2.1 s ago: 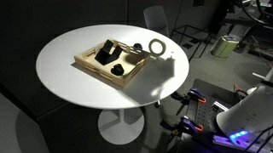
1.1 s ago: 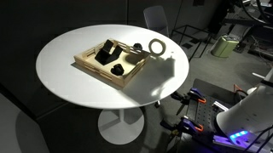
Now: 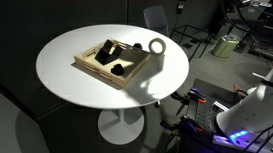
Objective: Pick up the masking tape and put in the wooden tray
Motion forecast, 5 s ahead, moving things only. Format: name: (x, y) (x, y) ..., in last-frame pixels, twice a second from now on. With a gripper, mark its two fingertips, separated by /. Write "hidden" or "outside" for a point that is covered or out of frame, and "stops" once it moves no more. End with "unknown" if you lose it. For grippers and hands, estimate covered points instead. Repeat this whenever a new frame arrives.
masking tape roll: (157, 47) (157, 47) (157, 47) (157, 47) (157, 47) (157, 47) (157, 47) (157, 47) (156, 44) (154, 37) (154, 32)
gripper: (178, 12)/(179, 15) (168, 19)/(164, 23) (166, 27)/(160, 32) (169, 34)/(163, 39) (169, 39)/(164, 44) (166, 39)/(162, 44) (162, 40)/(159, 44) (160, 41)/(160, 42) (160, 40)/(159, 41) (157, 31)/(156, 33) (157, 24)/(157, 26)

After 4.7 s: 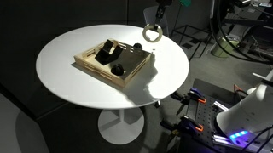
masking tape roll: (153, 33) (154, 30) (153, 32) (152, 35) (150, 38) (148, 42) (146, 41) (142, 40) (136, 42) (131, 45) (128, 55)
gripper: (156, 27)/(156, 29) (158, 24)/(158, 26) (162, 25)/(164, 28) (160, 26)/(162, 29) (155, 32)/(157, 36) (153, 37)/(155, 41) (152, 34)/(155, 37) (149, 33)/(151, 37) (142, 36)/(144, 40) (134, 36)/(137, 40) (132, 32)/(139, 43)

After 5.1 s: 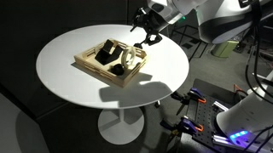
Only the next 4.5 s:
gripper: (132, 32)/(140, 43) (133, 26)/(144, 43) (143, 20)/(150, 37) (163, 15)/(168, 28) (174, 11)/(176, 18) (163, 17)/(157, 21) (160, 17)/(148, 20) (175, 11)/(163, 16) (174, 8)/(166, 14) (166, 10)/(158, 14)

